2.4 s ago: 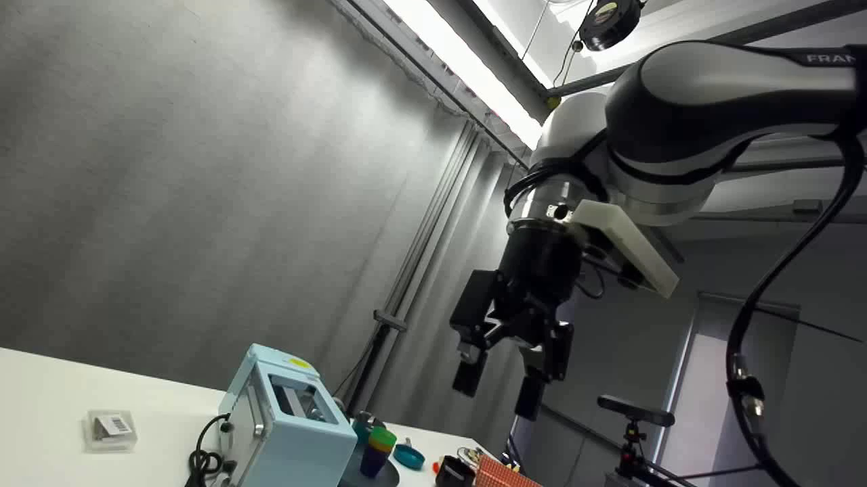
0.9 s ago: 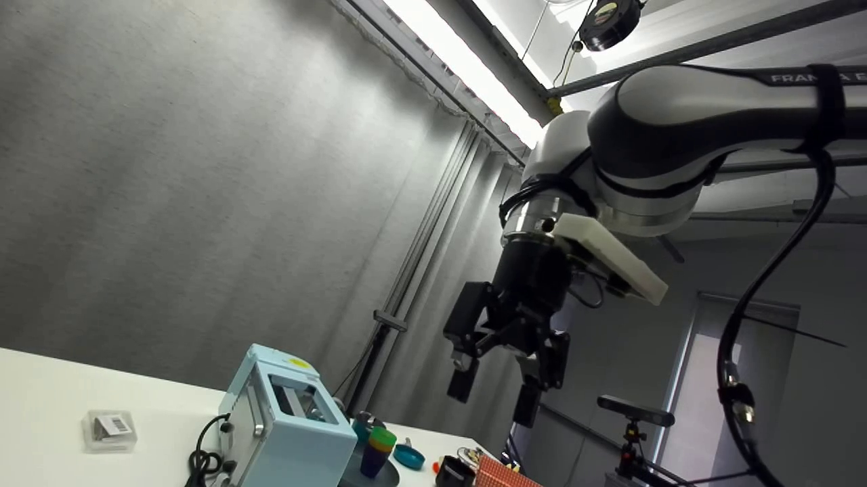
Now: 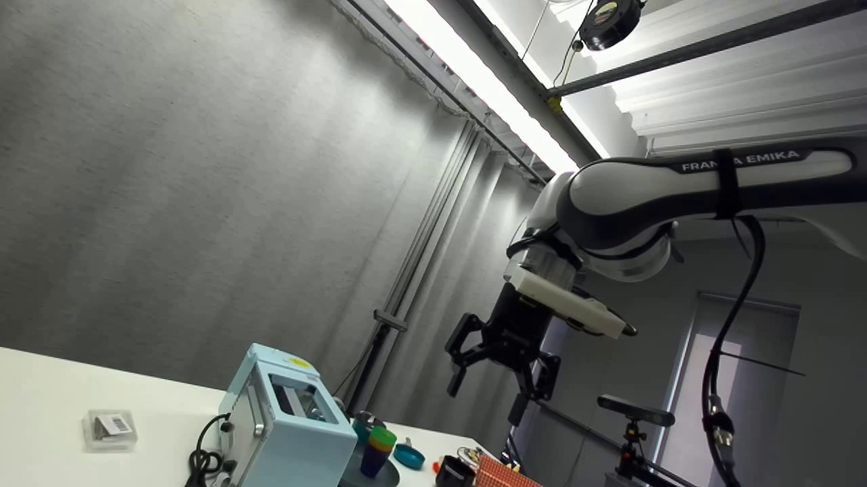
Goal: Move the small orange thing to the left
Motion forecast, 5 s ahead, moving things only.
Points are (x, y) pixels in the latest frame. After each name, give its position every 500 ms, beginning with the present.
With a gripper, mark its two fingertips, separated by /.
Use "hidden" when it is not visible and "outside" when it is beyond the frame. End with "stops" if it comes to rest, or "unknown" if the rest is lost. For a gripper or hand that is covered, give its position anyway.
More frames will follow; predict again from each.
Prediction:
gripper: (511, 421)/(454, 396) (508, 426)/(451, 401) (497, 442)/(437, 421) (509, 451)/(456, 428) (515, 430)/(470, 406) (514, 428)/(469, 404) (507, 451)/(463, 429) (503, 456)/(465, 435) (502, 458)/(466, 437) (504, 468)/(468, 447) outside/(481, 479)

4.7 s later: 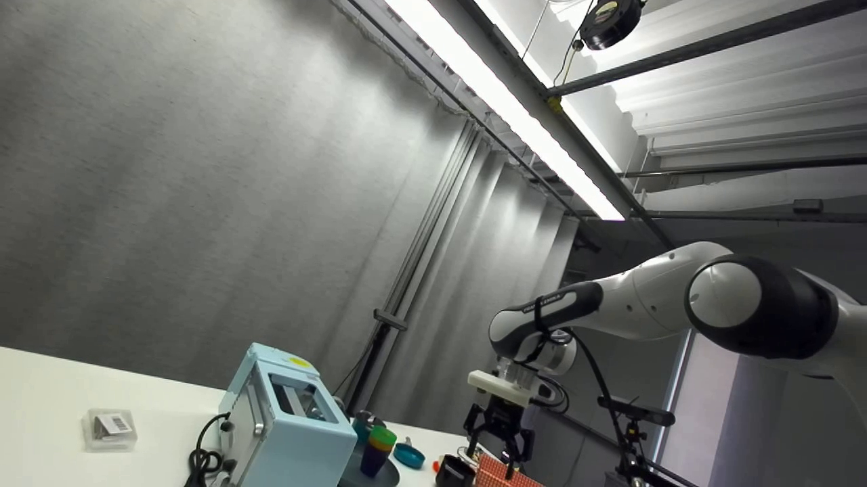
gripper: (507, 479)/(472, 458) outside outside outside outside outside outside outside outside outside outside

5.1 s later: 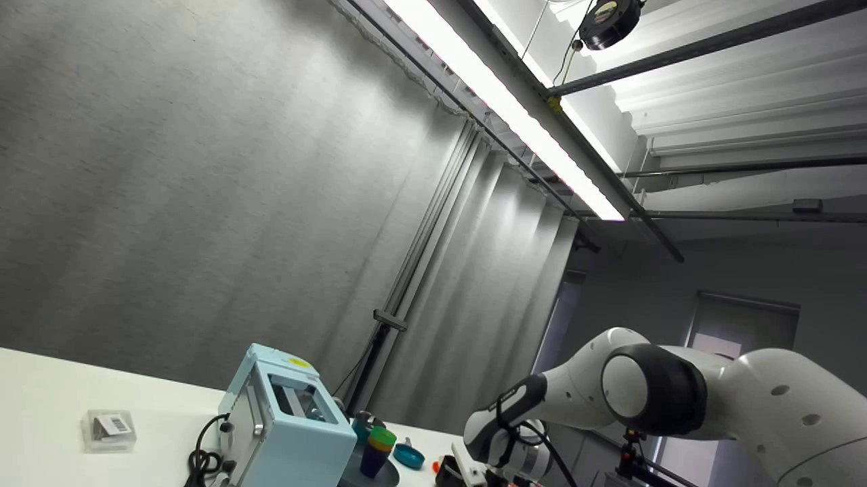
gripper: outside outside outside outside outside outside/(480, 485) outside outside outside outside outside

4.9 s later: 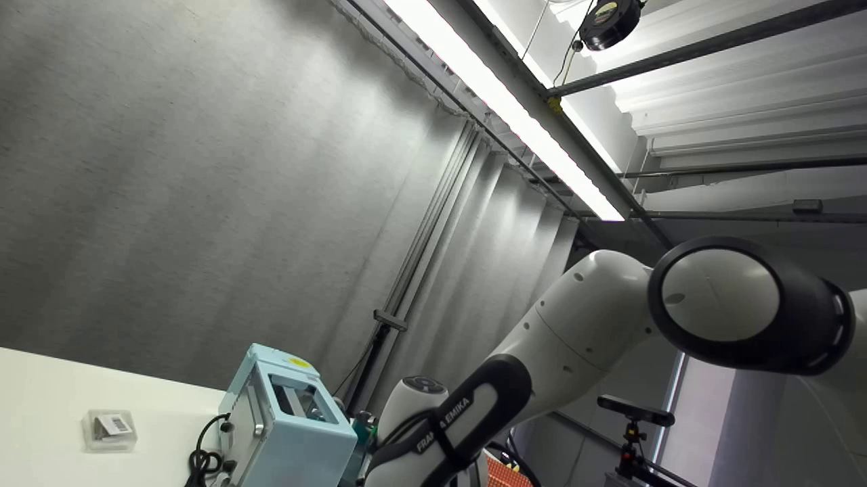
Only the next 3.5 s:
gripper: outside outside outside outside outside (447, 485)/(403, 481) (472, 480)/(428, 471) (469, 482)/(425, 474)

